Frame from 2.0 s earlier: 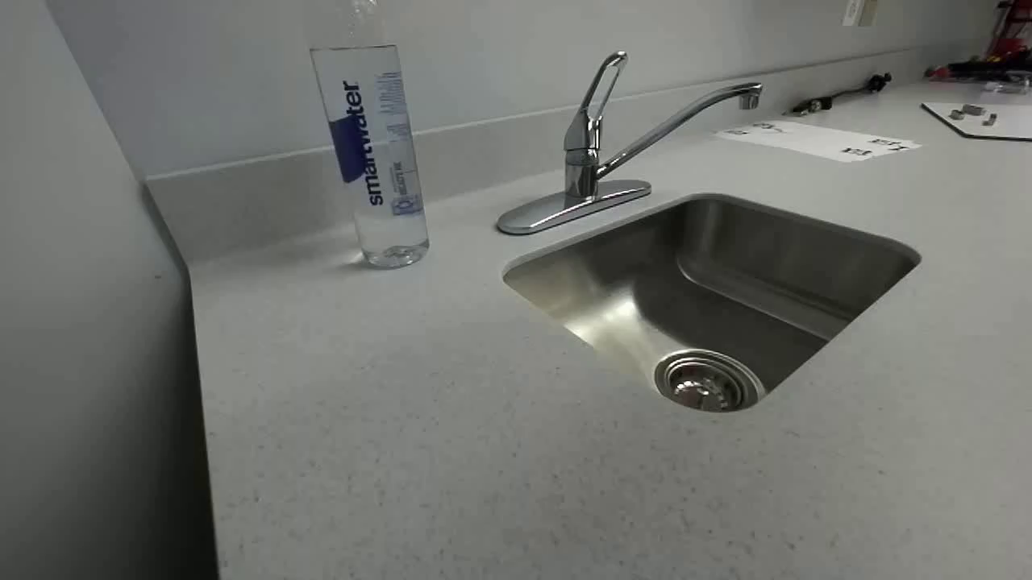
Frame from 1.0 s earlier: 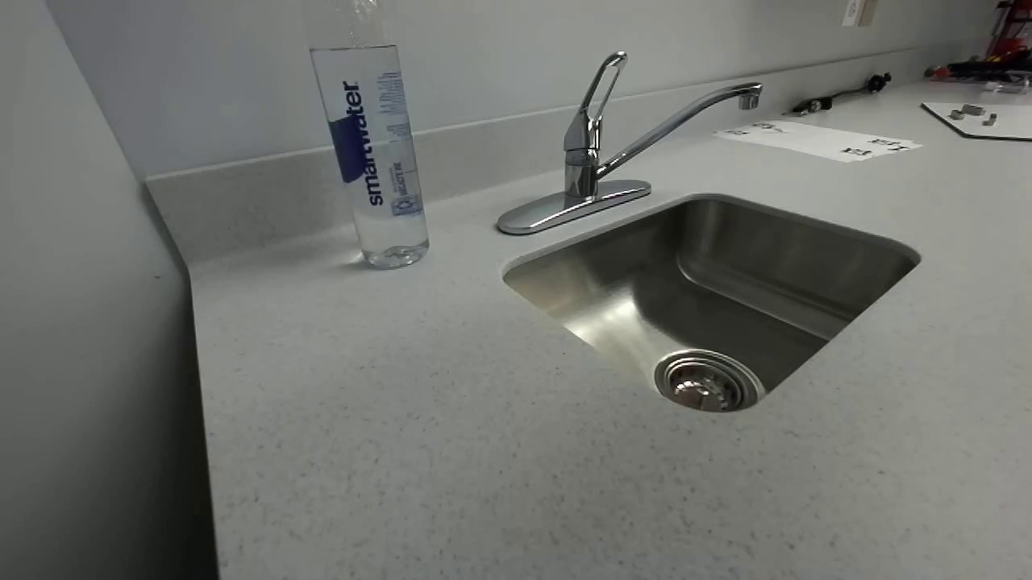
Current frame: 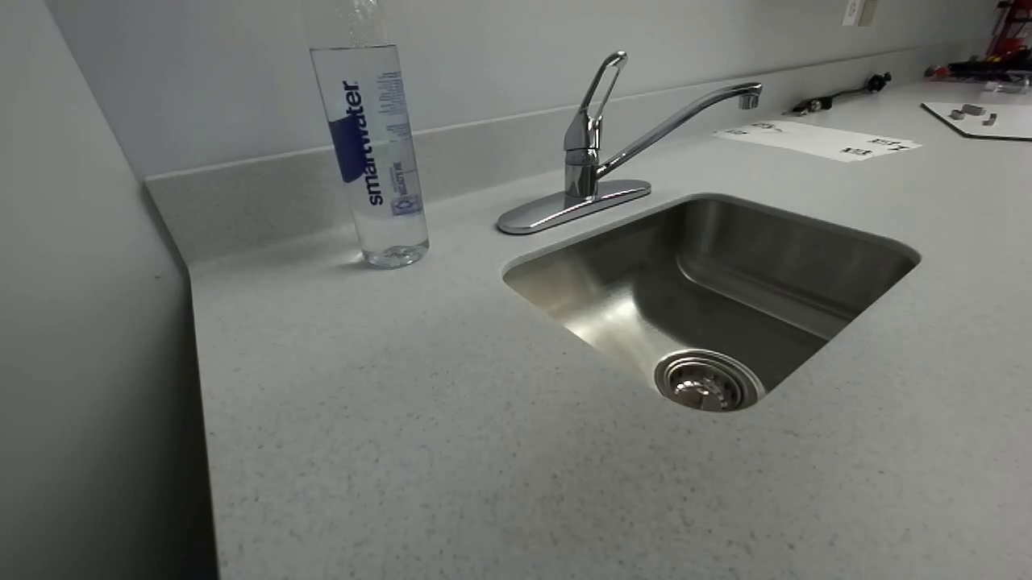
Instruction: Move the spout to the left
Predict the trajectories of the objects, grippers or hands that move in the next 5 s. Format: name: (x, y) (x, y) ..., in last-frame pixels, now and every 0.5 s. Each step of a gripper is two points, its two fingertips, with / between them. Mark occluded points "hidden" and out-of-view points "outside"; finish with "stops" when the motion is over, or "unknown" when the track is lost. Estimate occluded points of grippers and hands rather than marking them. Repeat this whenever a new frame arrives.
gripper: outside outside (947, 6)/(912, 22) outside/(860, 4) outside/(857, 4) outside/(857, 4) outside/(857, 5) (891, 19)/(844, 33) (845, 30)/(791, 43) (793, 32)/(735, 46) (765, 44)/(707, 58)

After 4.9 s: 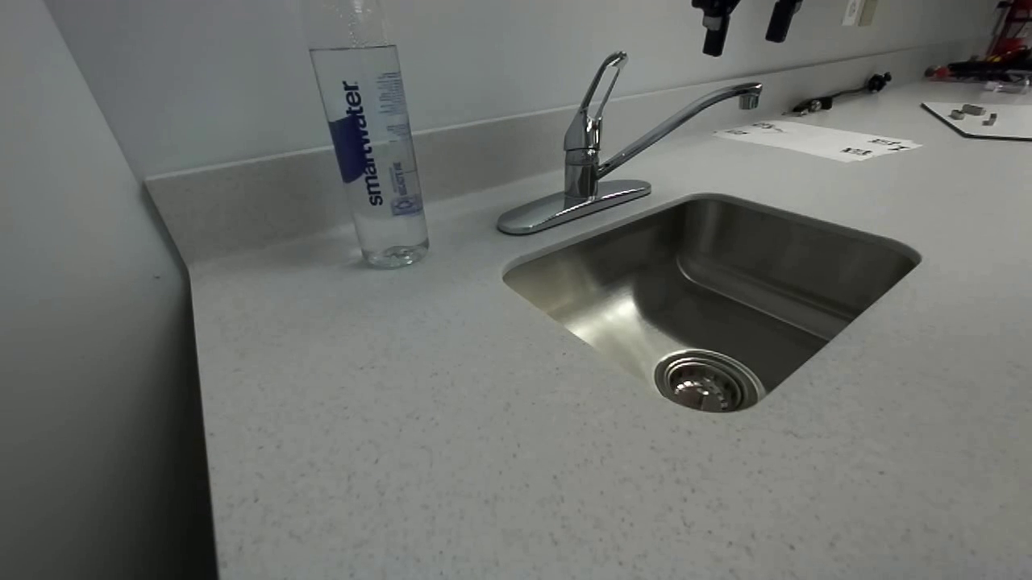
gripper: (772, 41)/(714, 55) (742, 50)/(684, 61) (728, 69)/(669, 81) (720, 83)/(660, 96) (720, 97)/(662, 112) (712, 91)/(653, 105) (714, 95)/(658, 110) (719, 103)/(668, 121) (724, 111)/(677, 133) (724, 114)/(679, 137) (705, 124)/(660, 151)

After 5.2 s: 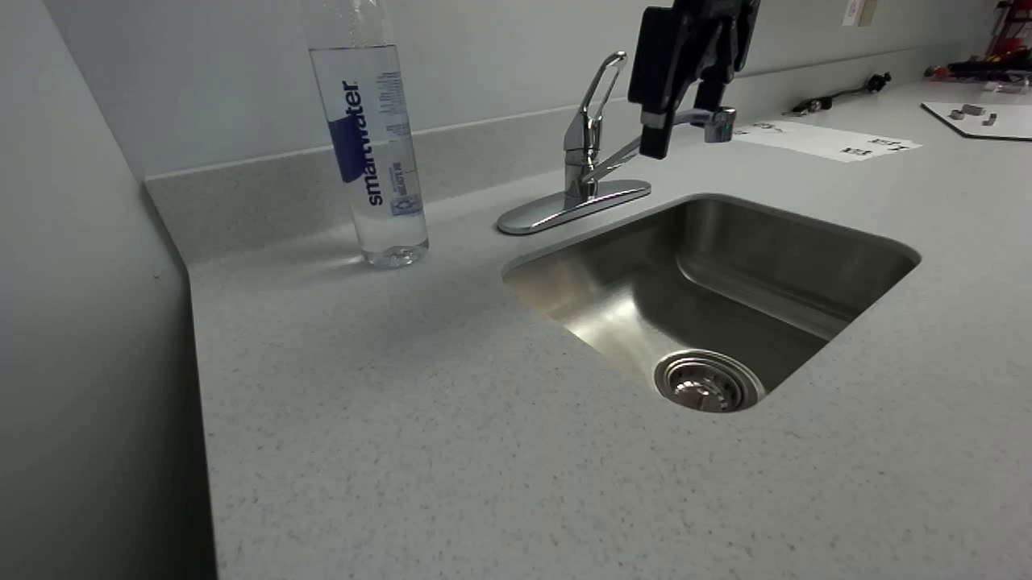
chrome faucet spout: (666, 135) (652, 139) (639, 142) (613, 146) (586, 149) stops
gripper: (699, 127)/(653, 155) (687, 130)/(639, 157) (674, 133)/(624, 163) (643, 137)/(583, 166) (612, 138)/(541, 167) (574, 131)/(491, 158) (567, 124)/(492, 147) (585, 85)/(520, 87) (627, 33)/(575, 21) outside outside

